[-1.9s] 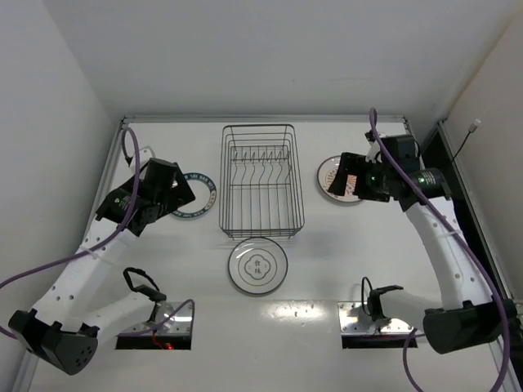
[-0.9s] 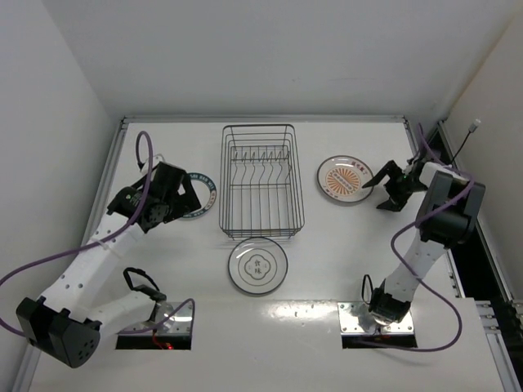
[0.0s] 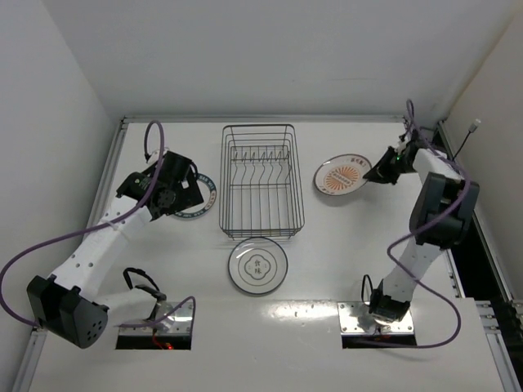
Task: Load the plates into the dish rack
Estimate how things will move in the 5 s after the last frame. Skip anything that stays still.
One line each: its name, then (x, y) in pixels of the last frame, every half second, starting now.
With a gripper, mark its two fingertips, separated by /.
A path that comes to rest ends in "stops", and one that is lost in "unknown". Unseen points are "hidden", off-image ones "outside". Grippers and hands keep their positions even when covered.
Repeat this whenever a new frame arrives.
orange sunburst plate: (342, 175) (320, 138) (302, 147) (293, 152) (290, 153) (284, 154) (284, 154) (284, 154) (284, 154) (284, 154) (279, 153)
robot's left gripper: (164, 212)/(194, 201) (159, 217)/(189, 205) (159, 218)/(189, 205) (160, 221)/(191, 209) (162, 220)/(194, 210) (164, 220)/(195, 210) (166, 220)/(197, 211) (166, 225)/(197, 216) (175, 237)/(205, 230) (176, 231)/(207, 224) (172, 233)/(203, 227)
robot's right gripper: (365, 175)/(365, 175) (352, 120)/(352, 120) (319, 142)/(319, 142) (308, 145)/(308, 145) (300, 156)/(306, 156) (303, 141)/(312, 140) (301, 155)/(312, 154) (312, 252)/(321, 257) (298, 266)/(304, 273) (272, 278)/(279, 283) (265, 281)/(265, 281)

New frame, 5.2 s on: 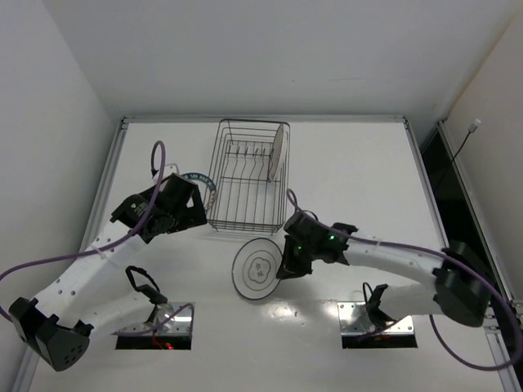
orange sunburst plate: (276, 153) (276, 153) (276, 153) (277, 153) (286, 152) (294, 152) stops
white plate with black characters: (257, 269) (278, 198) (267, 143) (273, 140) (280, 140) (284, 134) (271, 135) (291, 108) (321, 103) (339, 120) (342, 122)
wire dish rack: (249, 176) (249, 176) (249, 176) (250, 176) (258, 174) (264, 173) stops
robot's left gripper: (169, 225)/(200, 218) (169, 224)/(200, 216) (165, 226)/(196, 217) (162, 232)/(194, 224) (165, 235)/(197, 225) (171, 239)/(203, 229) (168, 239)/(201, 232) (174, 213)/(206, 209) (219, 179)/(247, 184) (213, 177)/(238, 179) (236, 189)/(236, 189)
robot's right gripper: (278, 277)/(278, 277) (291, 196)/(291, 196) (292, 149)/(292, 149) (282, 150)/(282, 150) (291, 145)/(291, 145) (298, 141)/(298, 141) (278, 140)/(278, 140) (280, 131)/(280, 131) (346, 131)/(346, 131) (366, 142)/(366, 142) (355, 148)/(355, 148)

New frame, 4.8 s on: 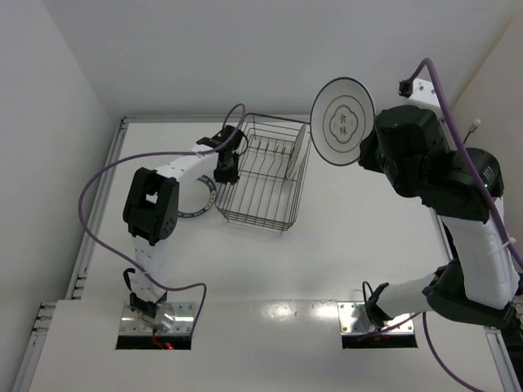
orange sunburst plate: (295, 153) (290, 151) (284, 150) (284, 149) (284, 154) (284, 154) (284, 154) (288, 156) (288, 156) (291, 154) (294, 153)
white plate with black characters: (342, 122) hidden hidden hidden hidden hidden hidden (280, 158) (280, 158) (282, 158) (285, 157)
wire dish rack: (265, 172) (266, 174) (266, 176) (266, 176) (260, 178) (258, 179) (258, 179) (262, 181) (263, 181) (268, 181) (272, 180)
robot's left gripper: (230, 183)/(232, 183) (232, 197)/(233, 197) (217, 208)/(242, 200) (202, 205)/(229, 196) (190, 210)/(218, 200) (189, 211)/(217, 201) (193, 215)/(220, 205) (177, 207)/(206, 197) (166, 205)/(193, 204) (186, 195)/(212, 203) (196, 196)/(219, 204)
robot's right gripper: (363, 144)/(363, 144) (337, 153)/(337, 153) (292, 150)/(292, 150) (287, 146)/(287, 146) (288, 141)/(288, 141) (286, 143)/(286, 143) (279, 164)/(279, 164) (266, 162)/(292, 164) (266, 140)/(297, 145) (284, 172)/(315, 171) (289, 176)/(321, 176)

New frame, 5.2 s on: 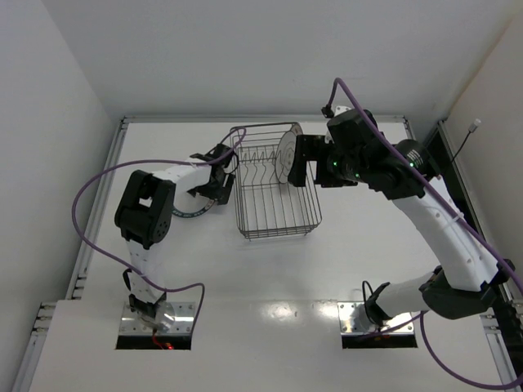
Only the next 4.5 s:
teal-rimmed plate: (193, 195) (180, 194) (180, 189) (208, 159) (251, 120) (276, 134) (280, 141) (278, 152) (280, 159) (280, 159)
robot's left gripper: (198, 197)/(218, 203) (199, 198)/(199, 198) (197, 197)/(197, 197) (213, 148)/(213, 148) (255, 108)/(255, 108) (274, 119)/(274, 119) (278, 125)/(278, 125) (275, 137)/(275, 137) (280, 148)/(282, 148) (271, 147)/(294, 137)
robot's right gripper: (290, 177)/(322, 177) (295, 179)/(327, 180) (303, 187)/(335, 189) (308, 194)/(339, 197) (332, 207)/(362, 211) (339, 213)/(370, 218) (342, 215)/(374, 220) stops

